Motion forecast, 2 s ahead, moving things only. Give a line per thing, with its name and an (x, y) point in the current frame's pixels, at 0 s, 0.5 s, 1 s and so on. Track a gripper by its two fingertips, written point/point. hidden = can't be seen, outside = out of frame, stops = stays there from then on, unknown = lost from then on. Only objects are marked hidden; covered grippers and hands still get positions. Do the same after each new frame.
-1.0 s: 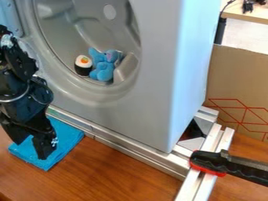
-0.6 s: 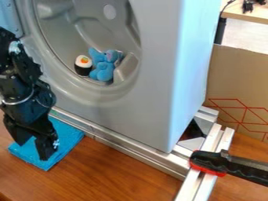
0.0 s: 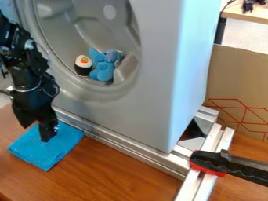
blue folded cloth: (46, 143) (46, 143) (46, 143) (57, 153) (68, 163)
black robot gripper: (25, 128)/(45, 141) (24, 126)/(44, 139) (17, 134)/(37, 147) (29, 145)/(48, 158) (42, 155)/(60, 168)

